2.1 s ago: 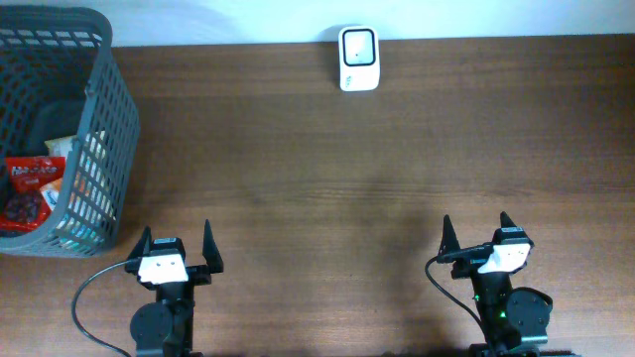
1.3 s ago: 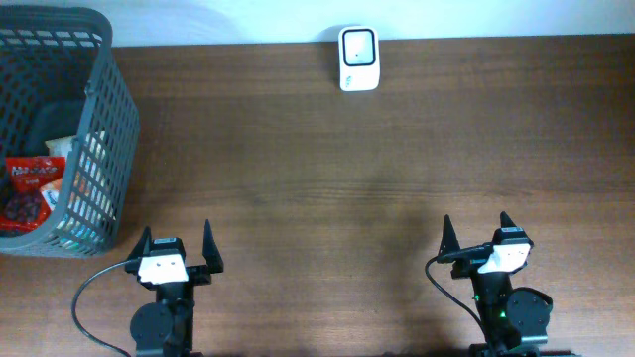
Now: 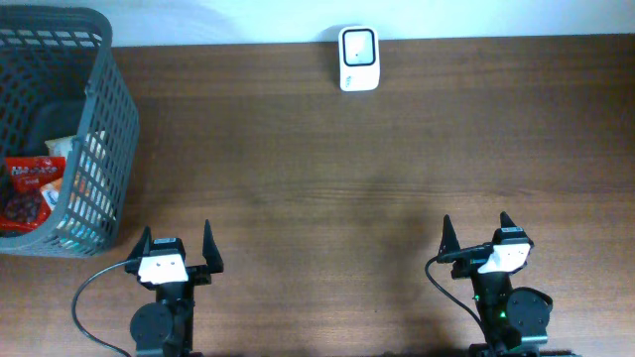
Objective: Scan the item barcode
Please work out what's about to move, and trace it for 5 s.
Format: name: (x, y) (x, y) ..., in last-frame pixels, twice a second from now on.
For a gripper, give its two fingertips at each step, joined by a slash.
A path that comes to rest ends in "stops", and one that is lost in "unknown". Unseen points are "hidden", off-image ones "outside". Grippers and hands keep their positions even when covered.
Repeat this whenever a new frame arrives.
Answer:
robot's left gripper: (150, 229)/(204, 223) (194, 210)/(251, 239) (163, 197)/(232, 227) (93, 121)/(177, 141) outside/(17, 38) outside outside/(16, 110) outside/(49, 127) (21, 184)/(69, 156) (41, 205)/(87, 178) (64, 196)/(69, 193)

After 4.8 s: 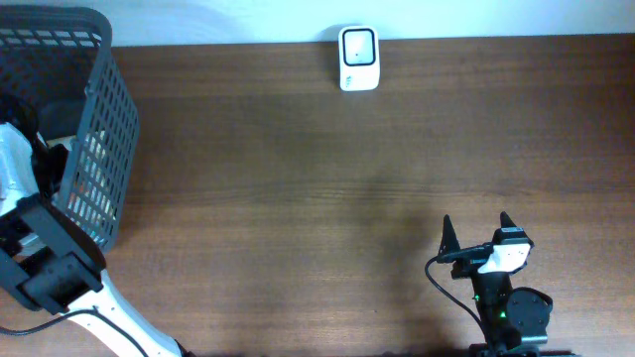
small orange tissue pack: (60, 192) (48, 178) (53, 61) (227, 76) (290, 148) (316, 177) stops
robot's left gripper: (55, 201)/(79, 187) (41, 171)/(43, 170) (27, 37)/(30, 36) (252, 92)/(255, 92) (283, 159)/(309, 161) (291, 126)/(291, 126) (319, 170)/(319, 170) (317, 167)/(317, 167) (278, 105)/(282, 106) (21, 81)/(59, 65) outside/(24, 122)

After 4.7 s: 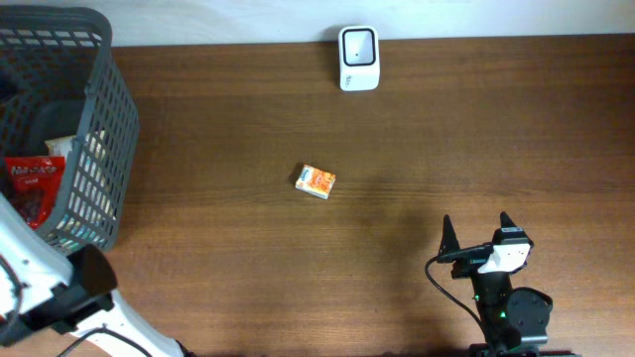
small teal tissue pack: (75, 234) hidden hidden hidden hidden hidden hidden hidden hidden (101, 241) hidden
robot's left gripper: outside/(5, 88) (3, 177)/(41, 133) (46, 210)/(81, 171) (66, 238)/(100, 201) (70, 246)/(103, 211) (86, 244)/(91, 238) (83, 226)/(83, 226) (55, 222)/(91, 182) (75, 256)/(114, 220) (93, 249)/(99, 244) (87, 228)/(87, 228)

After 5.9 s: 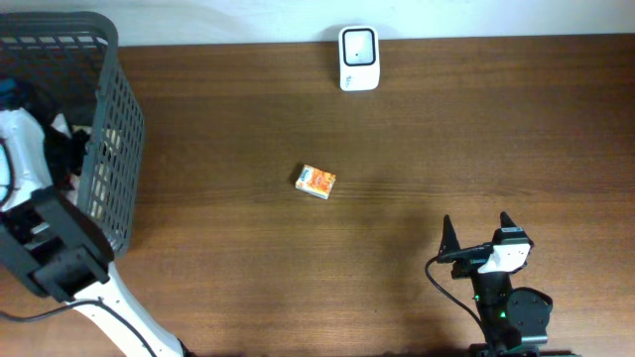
cream snack bag: (87, 171) (87, 171) (86, 171) (110, 146) (151, 106) (192, 66) (232, 117) (264, 177) stops
red candy bag: (42, 193) (42, 193) (42, 193) (43, 191) (44, 188) (46, 185) stops
robot's left gripper: (79, 189)/(115, 167) (79, 179)/(110, 163) (95, 172)/(95, 172) (70, 116)/(70, 116) (47, 58)/(47, 58) (175, 37)/(175, 37) (250, 129)/(250, 129) (241, 154)/(262, 153) (101, 52)/(162, 37) outside (21, 165)/(67, 143)

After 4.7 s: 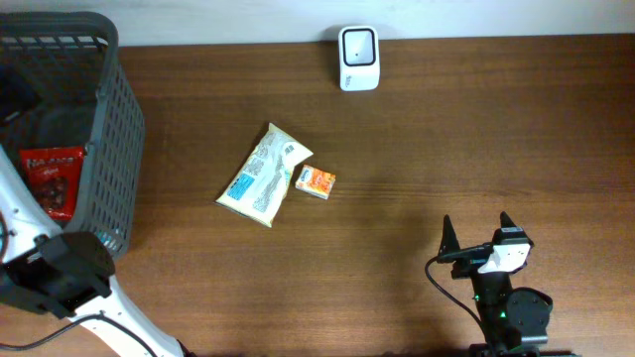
red candy bag: (50, 183) (50, 183) (50, 183) (50, 183) (56, 175) (63, 106) (159, 76) (283, 120) (351, 163) (368, 171) (368, 171)
robot's left gripper: outside/(24, 105) (37, 181)/(81, 164) (47, 191)/(85, 181) (56, 191)/(80, 187) (64, 188)/(64, 188) (65, 97)/(65, 97) (133, 73)/(133, 73) (314, 129)/(314, 129) (351, 154)/(360, 160) (324, 103)/(355, 119) (71, 60)/(139, 47)

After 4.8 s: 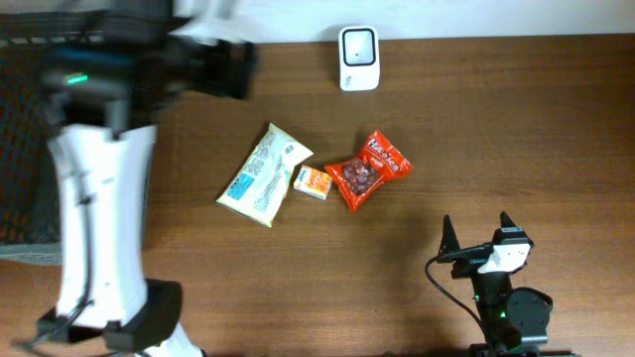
small teal tissue pack: hidden (110, 241) (110, 241) (110, 241) (110, 241) (108, 239) (88, 210) (66, 85) (235, 98) (324, 149) (328, 167)
robot's left gripper: (188, 51)/(250, 64) outside/(54, 81) (31, 206)/(76, 166) (64, 233)/(100, 205) (85, 250)/(116, 226) (101, 252)/(114, 242) (77, 214)/(79, 212) (16, 67)/(18, 65) (241, 71)/(244, 70) (330, 145)/(334, 146) (301, 143)/(345, 149)

